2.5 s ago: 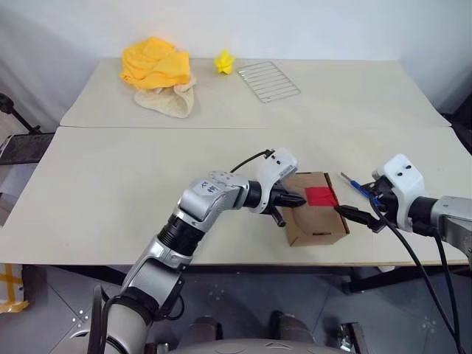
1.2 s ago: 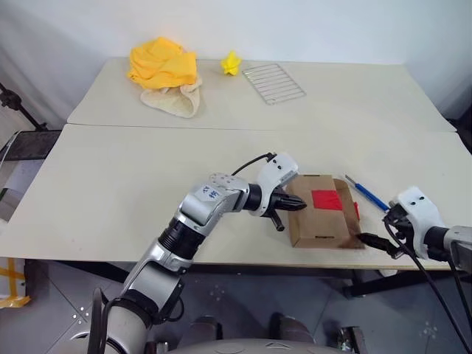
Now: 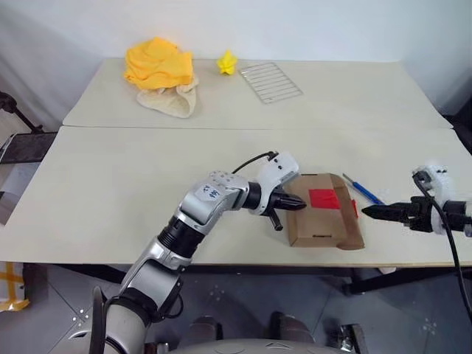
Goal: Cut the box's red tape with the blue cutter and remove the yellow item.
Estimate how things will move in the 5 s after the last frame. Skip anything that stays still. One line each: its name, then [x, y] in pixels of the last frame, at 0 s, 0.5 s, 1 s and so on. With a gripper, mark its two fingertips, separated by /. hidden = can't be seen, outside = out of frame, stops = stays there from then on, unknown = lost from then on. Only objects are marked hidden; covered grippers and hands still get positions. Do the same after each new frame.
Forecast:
cardboard box with red tape: [322, 210] [317, 209] [312, 208] [311, 208] [317, 209] [326, 201] [334, 190] [332, 186] [333, 191] [337, 189] [334, 193]
left gripper: [307, 204]/[305, 206] [303, 207]/[301, 209] [299, 210]/[297, 212] [299, 211]/[297, 214] [304, 213]/[303, 215] [305, 208]/[304, 210] [301, 202]/[299, 204] [293, 201]/[292, 203] [278, 188]/[277, 190] [295, 163]/[294, 164] [321, 176]/[320, 178]
right gripper: [361, 211]/[362, 209] [345, 212]/[345, 210] [331, 208]/[331, 205] [325, 208]/[325, 204] [328, 212]/[328, 209] [337, 204]/[338, 201] [345, 189]/[346, 187] [341, 181]/[342, 179] [346, 188]/[347, 185] [351, 182]/[352, 180] [347, 182]/[348, 179]

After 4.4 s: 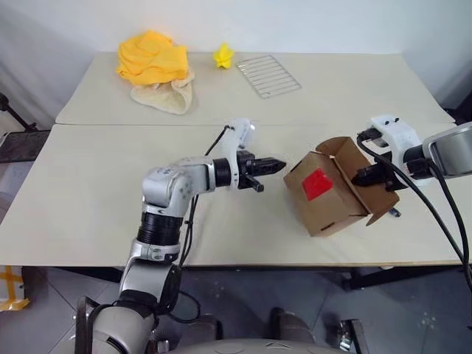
cardboard box with red tape: [338, 188] [334, 193] [331, 194] [325, 196] [318, 196] [324, 190] [325, 192] [327, 192] [327, 193] [318, 194] [303, 191]
yellow plush toy: hidden hidden hidden [296, 209] [293, 199] [294, 198] [295, 198] [296, 198] [296, 196] [297, 172] [253, 141]
left gripper: [286, 163]/[285, 164] [321, 170]/[319, 172] [302, 192]/[301, 195] [269, 208]/[268, 210] [269, 208]/[268, 210] [268, 206]/[266, 209] [272, 195]/[265, 187] [292, 195]/[280, 171] [297, 209]/[290, 188] [300, 177]/[295, 166] [258, 142]/[250, 135]
right gripper: [351, 181]/[353, 179] [348, 183]/[350, 180] [350, 185]/[352, 182] [358, 191]/[359, 189] [340, 197]/[341, 195] [347, 182]/[350, 182] [373, 171]/[394, 158] [372, 198]/[392, 180] [379, 214]/[403, 195] [391, 209]/[415, 187] [391, 189]/[410, 166]

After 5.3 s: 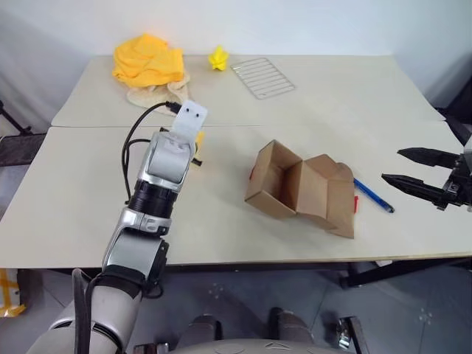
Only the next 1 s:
left gripper: [190, 145]/[179, 142] [213, 139]/[183, 125] [224, 146]/[192, 124]
right gripper: [381, 176]/[397, 152] [374, 171]/[387, 147] [372, 172]/[385, 148]

